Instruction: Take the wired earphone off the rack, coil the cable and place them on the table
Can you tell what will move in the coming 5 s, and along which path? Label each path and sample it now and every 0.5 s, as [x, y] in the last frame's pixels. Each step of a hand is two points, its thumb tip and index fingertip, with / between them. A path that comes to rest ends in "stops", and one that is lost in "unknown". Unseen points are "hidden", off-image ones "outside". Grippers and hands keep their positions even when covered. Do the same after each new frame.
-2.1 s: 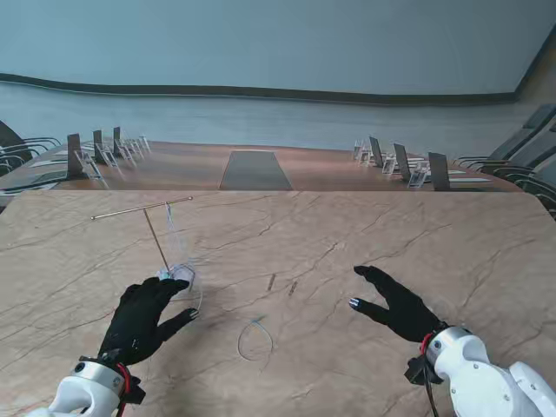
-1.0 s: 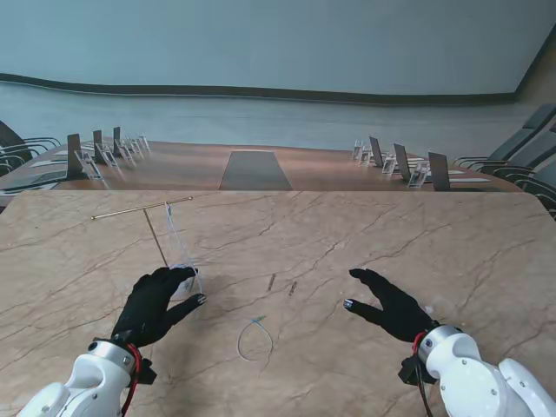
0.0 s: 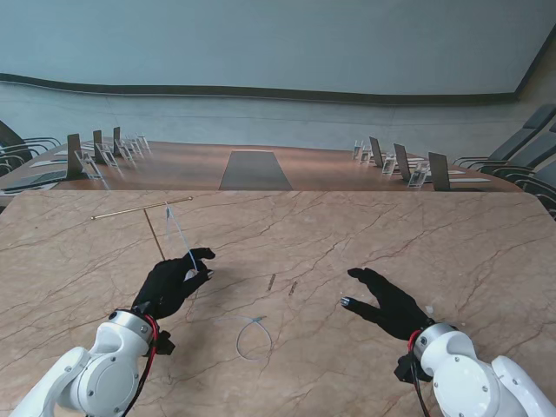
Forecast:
left robot hand: [212, 272]/[214, 255] [209, 282]/[213, 273] [208, 290]/[212, 294] [209, 301]/[212, 306] [211, 315]/[215, 321] [215, 329]/[219, 335] [217, 338]/[222, 344] [221, 344]/[225, 351] [227, 350]/[231, 358] [233, 354]/[236, 362] [234, 356]/[238, 363]
right robot hand: [341, 301]/[348, 272] [334, 301]/[339, 272] [323, 301]/[328, 273] [307, 296]/[311, 269] [284, 288]/[286, 266] [256, 280]/[256, 260] [229, 273]/[229, 254] [209, 269]/[210, 250] [195, 267]/[197, 248] [183, 264]/[184, 245] [178, 261]/[177, 244]

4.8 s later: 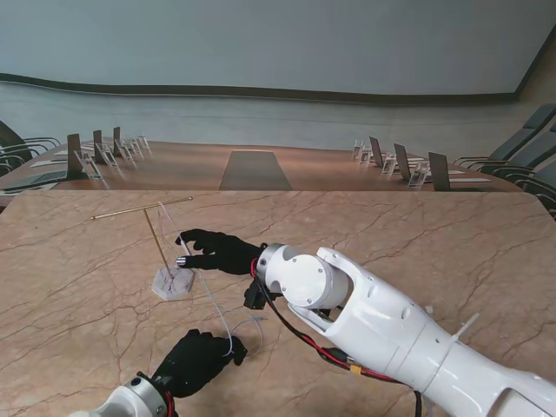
white wired earphone: [206, 284] [209, 283] [211, 282] [212, 285] [212, 289] [212, 294] [213, 299] [212, 303] [209, 304] stops
left robot hand: [234, 356]/[238, 364] [233, 356]/[238, 361] [233, 356]/[238, 358] [230, 357]/[230, 343] [226, 349]/[223, 327] [219, 329]/[216, 307] [212, 308]/[210, 287] [208, 288]/[203, 268] [208, 273]/[205, 255] [204, 260]/[206, 246] [199, 257]/[207, 245]
right robot hand: [177, 262]/[176, 242] [179, 260]/[179, 247] [182, 258]/[181, 251] [189, 270]/[187, 263] [196, 283]/[193, 275] [202, 296]/[199, 288] [209, 310]/[205, 302] [212, 323]/[208, 315] [210, 333]/[205, 325] stops

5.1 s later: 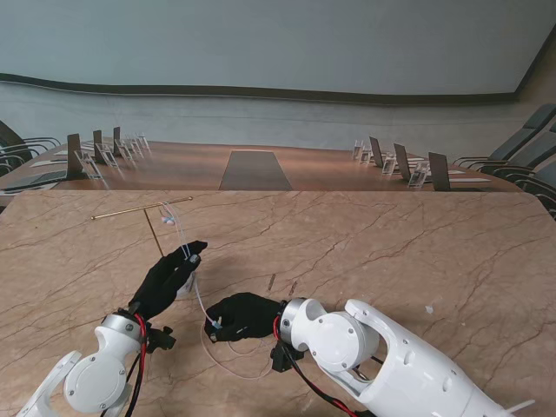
white wired earphone: [207, 303] [207, 302] [206, 301] [203, 299] [200, 297] [197, 291] [195, 288] [194, 281] [195, 275] [199, 269] [203, 266]
left robot hand: [198, 256]/[207, 245] [206, 245]/[214, 235] [210, 234]/[218, 224] [198, 225]/[214, 211] [192, 219]/[209, 202] [183, 213]/[201, 194] [181, 208]/[201, 188] [175, 197]/[197, 176] [178, 185]/[199, 168] [183, 175]/[203, 160] [186, 169]/[207, 152]
right robot hand: [211, 337]/[206, 328] [210, 337]/[205, 329] [209, 336]/[204, 329] [206, 333]/[201, 325] [203, 326]/[198, 318] [199, 319]/[193, 311] [197, 317]/[192, 309] [195, 315]/[191, 307] [196, 312]/[192, 304] [199, 305]/[194, 297] [205, 301]/[200, 293]

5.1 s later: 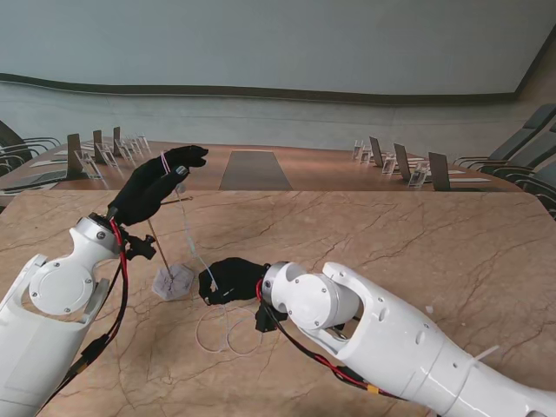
white wired earphone: [203, 265] [219, 267] [250, 275] [276, 280] [288, 282] [294, 285] [302, 285] [310, 281] [314, 274] [312, 279] [305, 278]
left robot hand: [186, 169]/[208, 151] [213, 176]/[237, 159] [264, 194]/[287, 182] [295, 208]/[318, 198] [311, 217]/[337, 209] [321, 232]/[350, 228] [325, 251]/[351, 248] [327, 266]/[349, 265] [321, 267]/[340, 272] [310, 255]/[329, 264] [302, 237]/[321, 247]
right robot hand: [206, 301]/[201, 292] [226, 306]/[220, 297] [264, 315]/[257, 306] [304, 310]/[297, 300] [315, 290]/[309, 279] [321, 273]/[316, 261] [326, 252]/[320, 239] [330, 232]/[324, 220] [334, 227]/[327, 217] [333, 245]/[325, 237] [330, 270]/[321, 261]

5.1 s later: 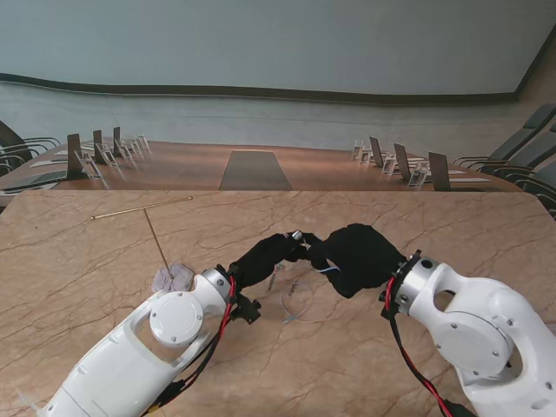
white wired earphone: [304, 278] [303, 276] [302, 274] [301, 273] [306, 273] [311, 275] [315, 273] [317, 271] [320, 269] [326, 270] [333, 271]
left robot hand: [301, 234]/[320, 244] [303, 228]/[324, 237] [305, 221]/[328, 230] [308, 217]/[334, 225] [315, 221]/[343, 229] [320, 225]/[350, 235] [327, 227]/[358, 238] [329, 224]/[362, 234] [333, 221]/[367, 231] [345, 229]/[380, 241] [347, 242]/[381, 256]
right robot hand: [329, 275]/[320, 266] [319, 290]/[310, 280] [307, 307]/[299, 295] [299, 319]/[292, 307] [303, 314]/[296, 303] [312, 300]/[306, 288] [316, 288]/[311, 275] [315, 288]/[310, 275] [312, 291]/[307, 277] [315, 285]/[313, 273] [329, 262]/[326, 250]

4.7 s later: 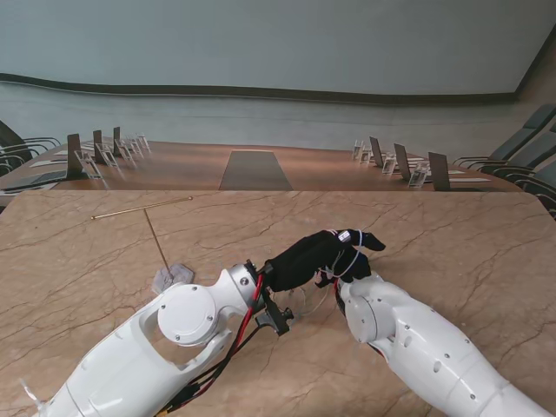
white wired earphone: [329, 272] [337, 270] [334, 261] [329, 258] [326, 262] [324, 266] [322, 269] [318, 266] [313, 259] stops
left robot hand: [349, 235]/[385, 248] [345, 248]/[378, 262] [340, 256]/[365, 271] [332, 258]/[354, 276] [326, 254]/[345, 272] [321, 252]/[339, 270] [316, 243]/[334, 260] [309, 224]/[328, 238] [307, 213]/[330, 225] [309, 208]/[335, 219] [316, 208]/[344, 219]
right robot hand: [319, 281]/[318, 269] [338, 246]/[333, 234] [342, 228]/[336, 214] [343, 223]/[335, 210] [340, 232]/[332, 220] [337, 240]/[328, 229] [335, 250]/[326, 241] [333, 267]/[324, 257] [323, 287]/[314, 276] [309, 303]/[302, 290] [303, 312]/[297, 300]

